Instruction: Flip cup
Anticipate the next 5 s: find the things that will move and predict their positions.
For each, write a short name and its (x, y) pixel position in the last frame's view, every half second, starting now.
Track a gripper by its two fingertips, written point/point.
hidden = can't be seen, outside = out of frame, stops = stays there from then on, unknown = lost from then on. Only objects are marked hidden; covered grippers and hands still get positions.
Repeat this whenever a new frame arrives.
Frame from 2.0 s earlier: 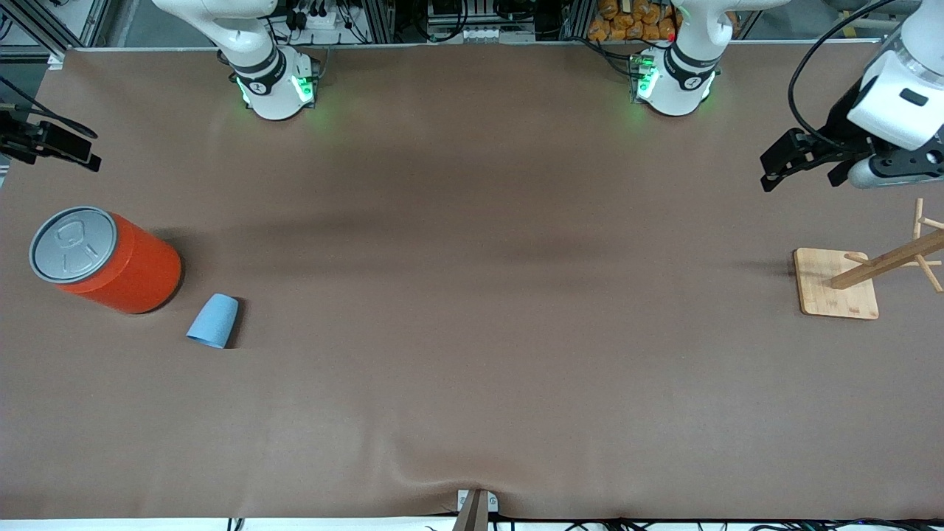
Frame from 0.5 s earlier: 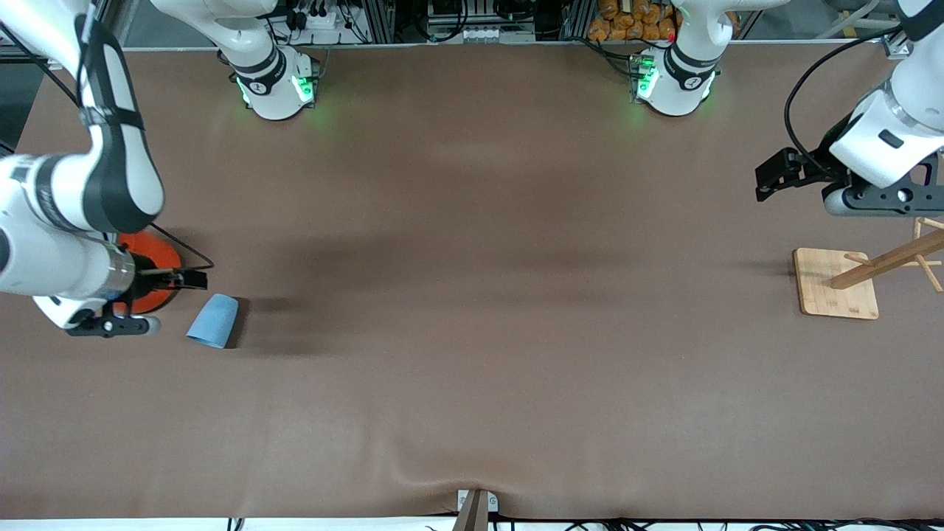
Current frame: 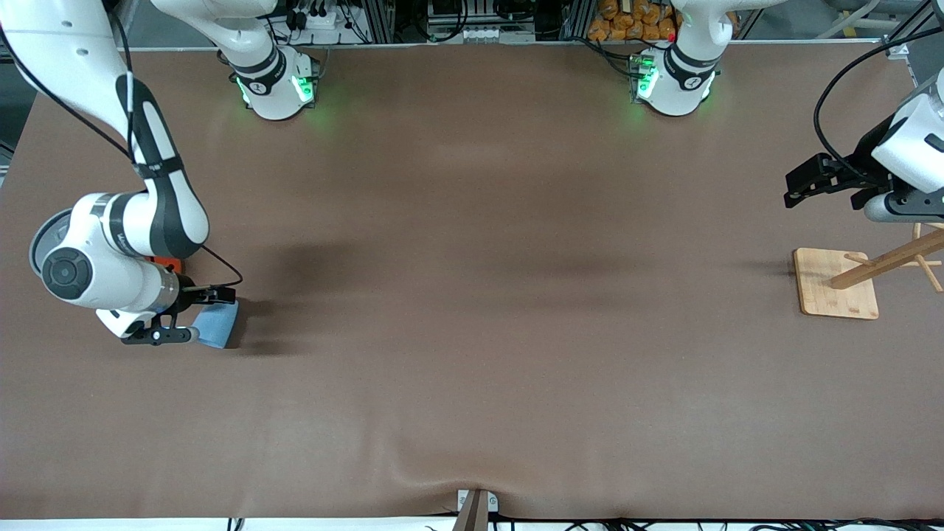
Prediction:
blue cup: (214, 320) (214, 321) (209, 329) (240, 340) (329, 315) (398, 286) (421, 279) (406, 286) stops
robot's left gripper: (789, 203)/(850, 204) (789, 208)/(850, 210) (791, 203)/(853, 205) (792, 187)/(854, 189) (811, 202)/(873, 202) (816, 203)/(881, 202) (815, 203)/(880, 203) (804, 210)/(860, 211) (771, 231)/(822, 233) (736, 240)/(781, 243) (661, 254)/(697, 258)
robot's right gripper: (189, 301)/(229, 300) (194, 309)/(233, 307) (199, 317)/(229, 311) (203, 340)/(230, 322) (324, 321)/(339, 293) (378, 298)/(384, 268) (408, 295)/(408, 266) (406, 300)/(406, 263) (396, 298)/(400, 260) (372, 289)/(394, 253) (297, 306)/(333, 274)

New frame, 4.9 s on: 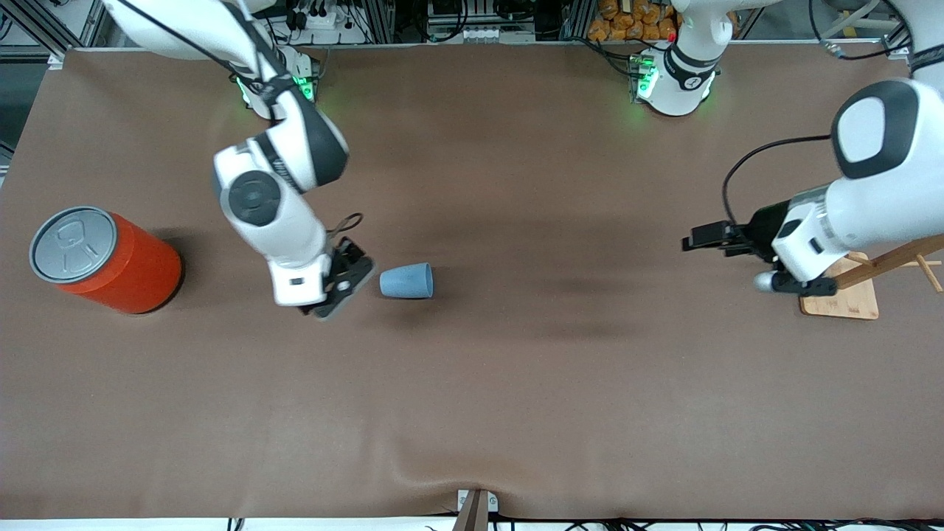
blue cup: (407, 280) (407, 280) (407, 280) (408, 281) (416, 293) (425, 305) (437, 321) (541, 361) (657, 346) (666, 323) (668, 300)
robot's left gripper: (682, 247)/(721, 251) (576, 269)/(608, 273) (485, 283)/(512, 279) (441, 290)/(463, 286) (421, 282)/(437, 280) (404, 279)/(414, 278) (429, 317)/(430, 317) (529, 365)/(531, 364) (643, 349)/(645, 348) (658, 304)/(661, 303) (654, 306)/(677, 303)
robot's right gripper: (320, 306)/(352, 273) (197, 290)/(243, 260) (116, 241)/(168, 218) (82, 185)/(137, 174) (50, 163)/(107, 160) (35, 153)/(96, 154) (22, 153)/(85, 154) (15, 171)/(80, 173) (29, 172)/(92, 173) (20, 173)/(83, 175) (19, 173)/(83, 175)

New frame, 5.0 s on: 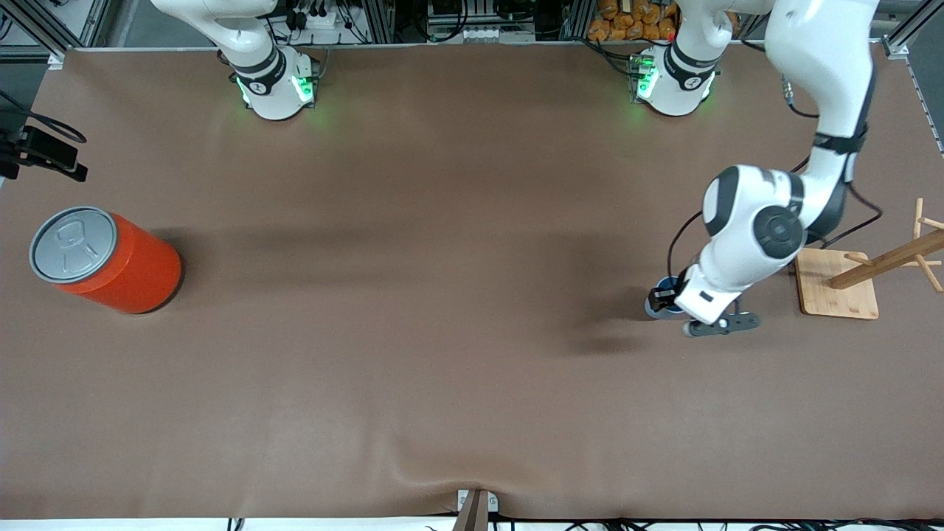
robot's left gripper: (656, 307)/(681, 304) (725, 284)/(775, 274) (766, 285)/(819, 273) (757, 269)/(813, 260) (746, 266)/(802, 258) (780, 246)/(838, 236) (782, 231)/(839, 221) (779, 232)/(837, 221) (774, 251)/(832, 241) stops

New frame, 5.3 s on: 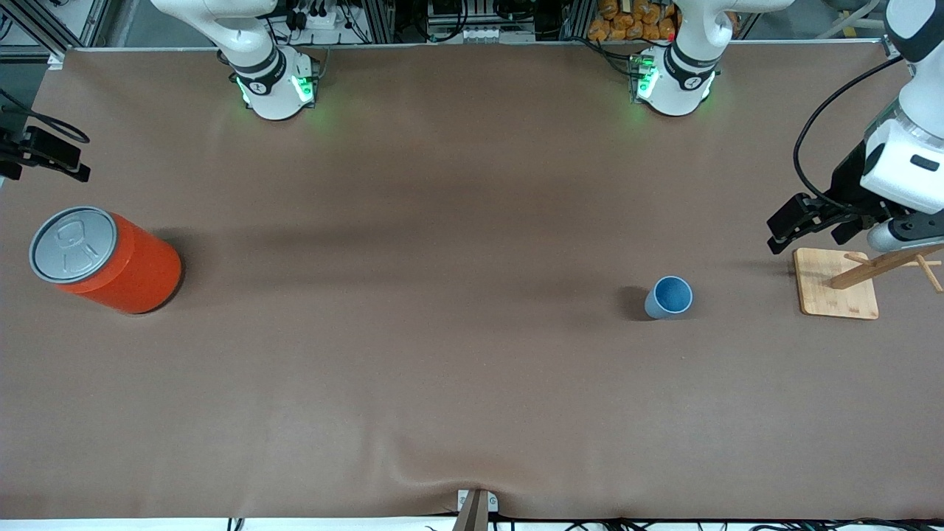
robot's left gripper: (775, 249)/(833, 239) (753, 236)/(811, 228) (757, 236)/(815, 228) (759, 237)/(818, 229) (769, 229)/(828, 220) (778, 228)/(837, 220) (779, 227)/(838, 219) (783, 224)/(842, 214) (785, 224)/(843, 214) (777, 223)/(836, 214) (774, 224)/(832, 216)

